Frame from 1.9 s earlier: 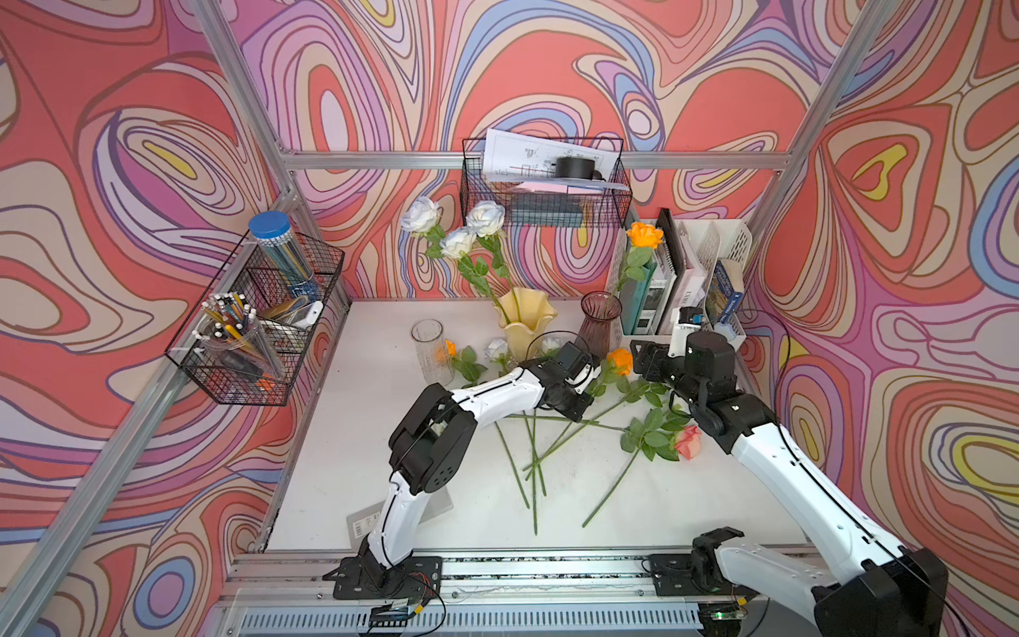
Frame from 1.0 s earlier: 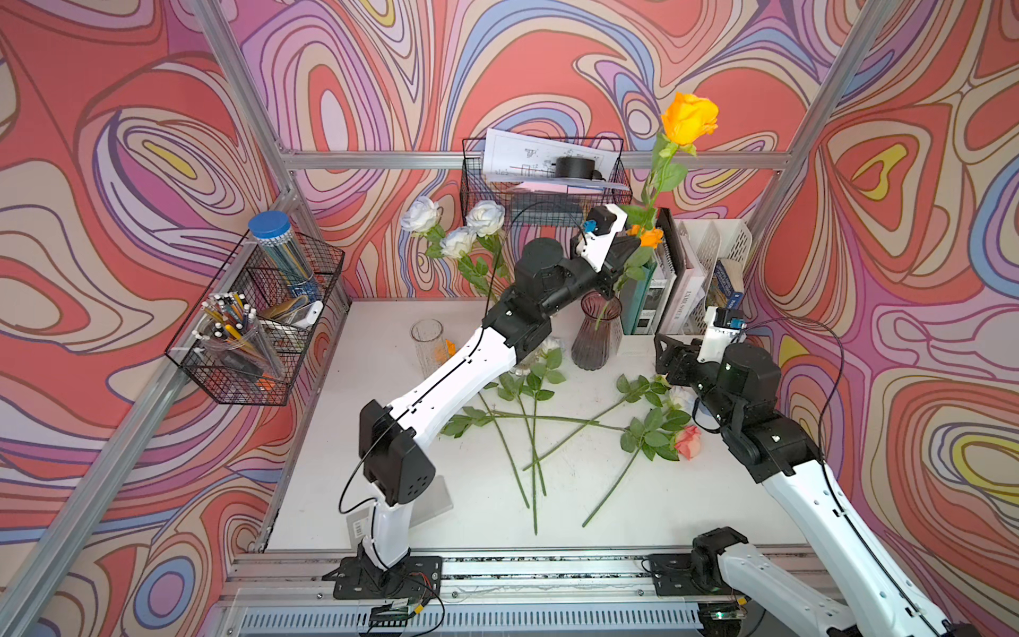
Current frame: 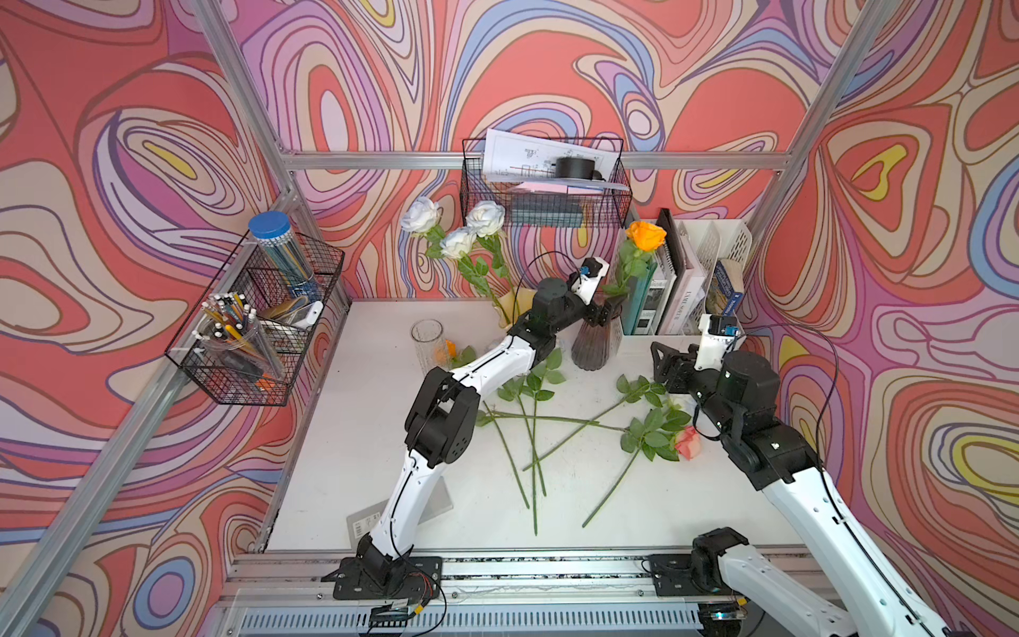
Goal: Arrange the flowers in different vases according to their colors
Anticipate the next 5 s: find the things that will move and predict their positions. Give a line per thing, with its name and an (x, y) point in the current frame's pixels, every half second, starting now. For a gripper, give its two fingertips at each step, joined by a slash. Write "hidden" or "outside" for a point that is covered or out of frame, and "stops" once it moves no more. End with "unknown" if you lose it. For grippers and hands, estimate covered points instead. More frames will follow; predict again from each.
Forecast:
pink rose: (623, 403) (623, 403) (623, 403) (623, 403) (621, 402) (618, 400) (619, 392) (647, 356) (549, 297) (418, 234) (345, 197)
robot's left gripper: (606, 275)/(629, 295) (581, 303)/(607, 332) (607, 391)/(619, 411) (611, 392)/(621, 407) (605, 402)/(613, 415) (609, 403)/(613, 409) (604, 401)/(605, 402) (635, 362)/(636, 364) (643, 323)/(644, 324) (430, 251)/(433, 251) (376, 249)/(378, 248)
robot's right gripper: (655, 344)/(690, 347) (657, 349)/(692, 351) (663, 366)/(697, 375) (659, 386)/(692, 397) (648, 404)/(675, 415) (647, 409)/(673, 422) (654, 410)/(681, 422) (655, 415)/(682, 425) (642, 423)/(660, 428) (633, 421)/(651, 425) (626, 417)/(645, 421)

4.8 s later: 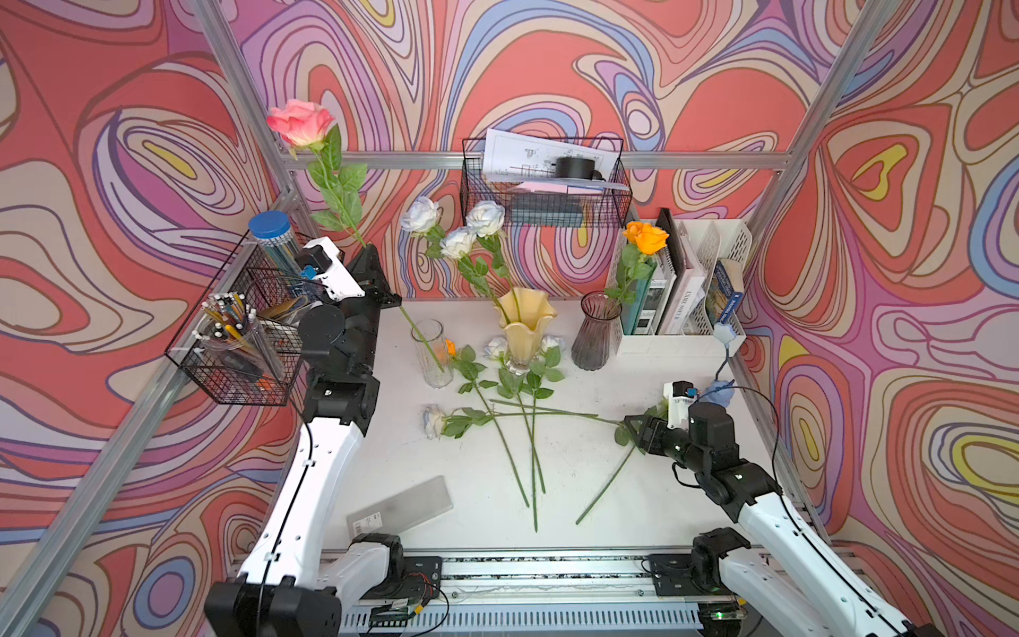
pink rose: (339, 196) (354, 198) (370, 201) (389, 228) (407, 267) stops
white rose: (640, 443) (640, 443) (640, 443) (640, 443) (640, 443) (640, 443) (640, 443) (640, 443) (642, 443) (647, 428) (628, 328)
robot's left gripper: (371, 247)/(374, 246) (372, 222)/(374, 222) (377, 214)/(379, 214) (397, 257)/(419, 256) (379, 266)/(426, 264) (524, 369)/(557, 394) (606, 431)/(627, 461) (614, 450)/(630, 472) (619, 458)/(622, 462) (619, 447)/(620, 448) (614, 362)/(616, 363)
robot's right gripper: (627, 419)/(646, 422) (625, 413)/(643, 417) (620, 408)/(638, 412) (619, 406)/(638, 409) (620, 407)/(641, 410) (641, 392)/(666, 403) (682, 385)/(705, 402) (688, 389)/(710, 407) (686, 389)/(708, 406) (690, 388)/(712, 404) (688, 370)/(712, 382)

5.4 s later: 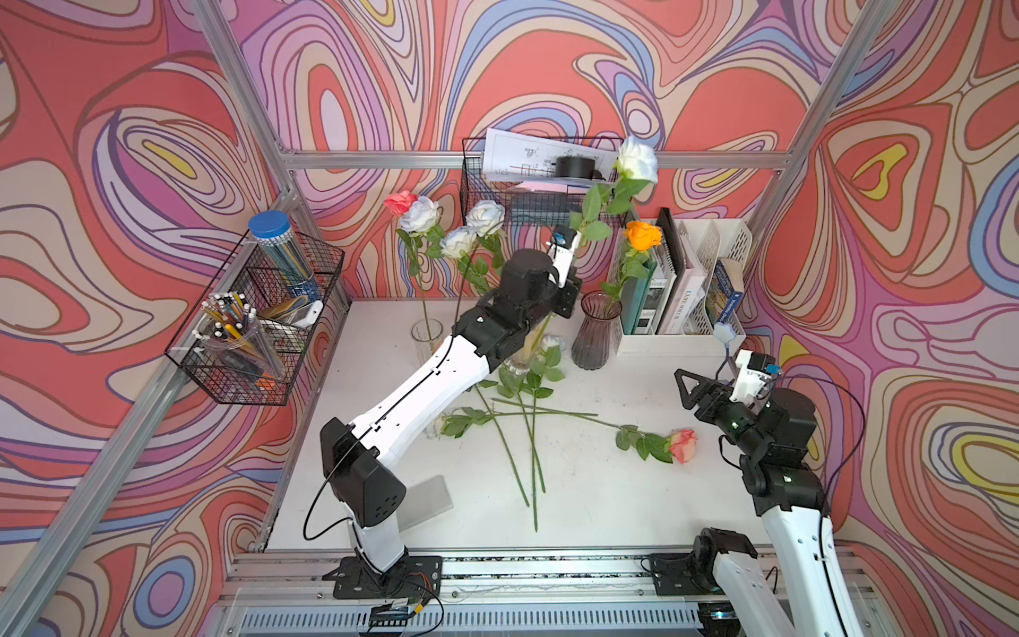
white rose: (599, 217) (578, 213) (573, 266) (584, 293) stops
robot's left gripper: (574, 270)/(576, 271) (547, 233)/(549, 234) (538, 277)/(549, 282) (526, 273)/(564, 294) (580, 397)/(588, 427) (601, 409)/(602, 431) (596, 421)/(595, 434) (594, 425)/(594, 435) (596, 419)/(596, 431) (611, 401)/(611, 414) (605, 411)/(605, 423)

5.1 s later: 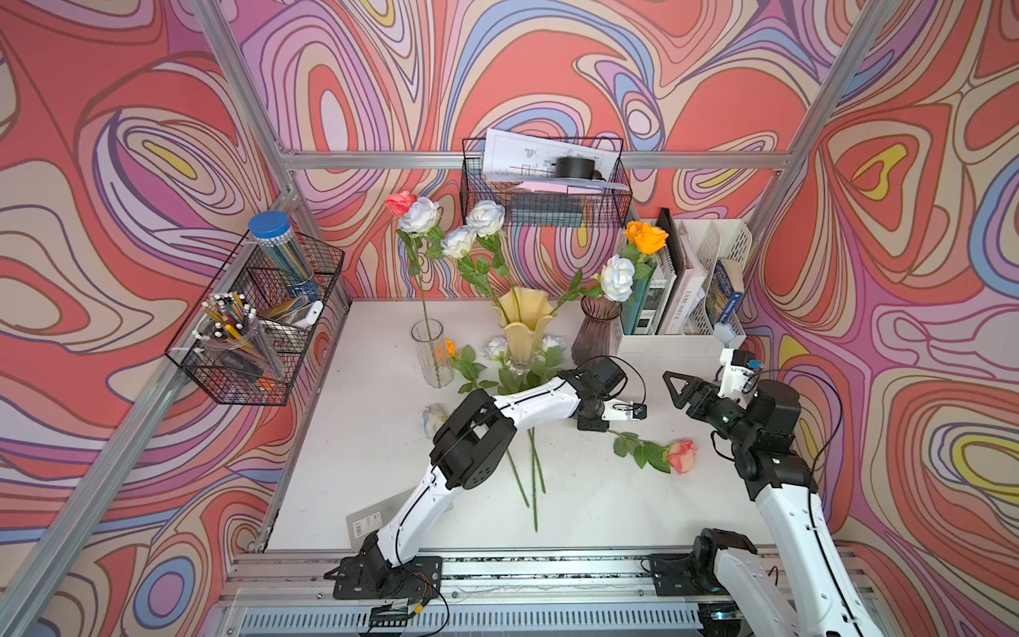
salmon pink rose: (631, 441) (631, 446) (631, 446) (631, 446) (637, 438) (678, 376) (665, 230) (375, 81) (345, 146) (368, 178) (385, 224)
robot's left gripper: (604, 412)/(604, 425) (598, 411)/(597, 426) (597, 414)/(595, 431) (598, 423)/(597, 435) (602, 432)/(602, 433) (637, 380)/(637, 382) (636, 252)/(638, 254) (385, 172)/(387, 173) (375, 207)/(377, 207) (392, 225)/(393, 225) (407, 260)/(421, 261)
robot's right gripper: (667, 374)/(688, 382) (667, 374)/(688, 382) (667, 374)/(688, 382) (667, 374)/(688, 382) (669, 374)/(690, 382) (688, 354)/(709, 352) (670, 396)/(679, 377) (664, 381)/(671, 367) (663, 370)/(671, 360) (659, 362)/(667, 355) (630, 363)/(638, 357)

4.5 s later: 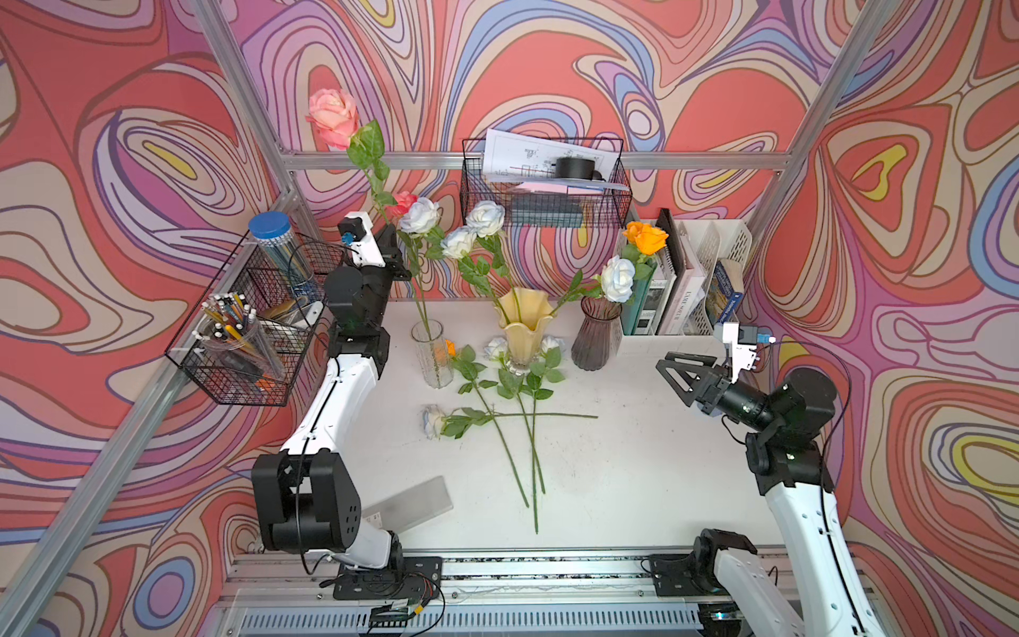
salmon pink rose: (368, 178) (385, 224) (400, 264) stops
white rose: (514, 398) (514, 398) (514, 398) (514, 398) (514, 398) (514, 398) (507, 389) (495, 371) (493, 294) (506, 197) (516, 215)
robot's left gripper: (392, 225)/(393, 225) (407, 260)/(421, 261) (410, 279)/(437, 282) (464, 375)/(480, 378) (467, 414)/(480, 415) (465, 424)/(478, 426) (462, 430)/(475, 432) (459, 439)/(471, 441) (458, 444)/(470, 446) (464, 444)/(475, 446) (465, 444)/(478, 446)
robot's right gripper: (659, 362)/(667, 355) (630, 363)/(638, 357) (565, 387)/(581, 385) (520, 399)/(537, 394) (516, 408)/(531, 402) (516, 408)/(529, 403) (521, 404)/(522, 404) (500, 383)/(501, 382) (490, 348)/(492, 347) (512, 246)/(514, 245) (524, 239)/(526, 238)

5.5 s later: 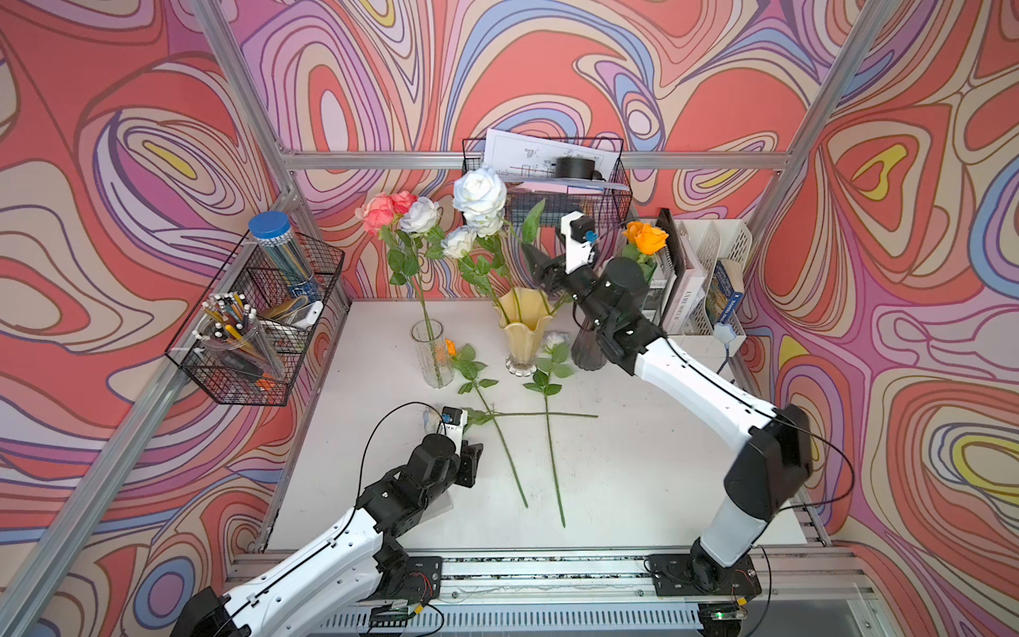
white rose: (500, 233) (524, 322) (538, 379) (545, 412) (553, 446) stops
robot's right gripper: (526, 242)/(556, 228) (547, 298)/(556, 294) (532, 285)/(546, 278) (532, 393)/(547, 367) (569, 416)/(574, 383) (578, 391)/(569, 361) (563, 409)/(554, 384) (557, 406)/(551, 388) (568, 406)/(562, 388) (565, 406)/(559, 387) (563, 416)/(557, 402)

